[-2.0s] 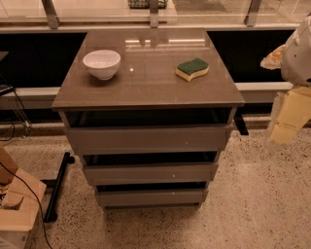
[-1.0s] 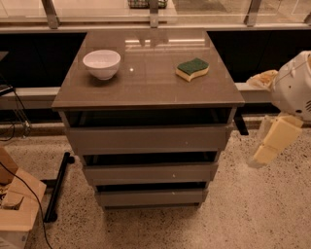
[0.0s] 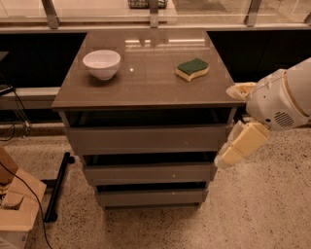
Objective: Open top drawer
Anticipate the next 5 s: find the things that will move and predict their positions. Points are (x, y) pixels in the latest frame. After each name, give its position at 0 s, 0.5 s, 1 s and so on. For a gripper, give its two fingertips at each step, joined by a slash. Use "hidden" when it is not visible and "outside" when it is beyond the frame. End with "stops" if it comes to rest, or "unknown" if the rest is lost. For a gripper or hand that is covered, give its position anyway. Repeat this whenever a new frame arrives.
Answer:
gray top drawer: (149, 133) (149, 133) (149, 133) (149, 133) (149, 133) (149, 134) (149, 134) (149, 136) (149, 137) (149, 140) (149, 142)
robot gripper with yellow fingers: (227, 91)/(219, 165) (210, 103)/(198, 171) (202, 114)/(189, 175) (199, 119)/(185, 171) (194, 111)/(178, 156) (192, 114)/(176, 155) (194, 121)/(178, 162) (192, 124)/(180, 151) (190, 126)/(183, 143) (188, 130)/(180, 155) (187, 132)/(180, 164)

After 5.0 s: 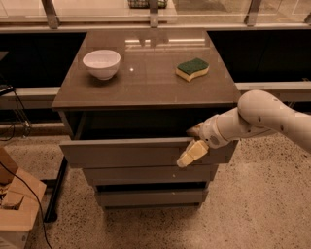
gray top drawer: (149, 142) (149, 142) (149, 143) (149, 145) (149, 147) (149, 149) (149, 149) (149, 149) (149, 149) (149, 155) (149, 160)
robot gripper with yellow fingers: (187, 132)/(180, 164) (199, 131)/(188, 174) (203, 134)/(191, 172) (202, 138)/(192, 169) (200, 142)/(193, 172) (198, 146)/(194, 176) (200, 139)/(192, 179) (196, 140)/(189, 179) (192, 142)/(186, 180) (193, 154)/(190, 178) (195, 162)/(191, 185)

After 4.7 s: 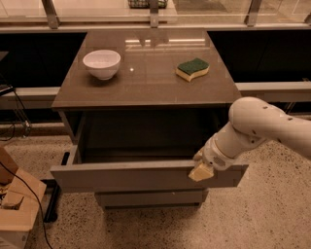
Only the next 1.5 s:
gray top drawer: (149, 157) (149, 162) (150, 166) (150, 170)
robot gripper with yellow fingers: (193, 158)/(191, 177) (196, 164)/(192, 189) (198, 170)/(192, 201) (200, 174)/(193, 209)

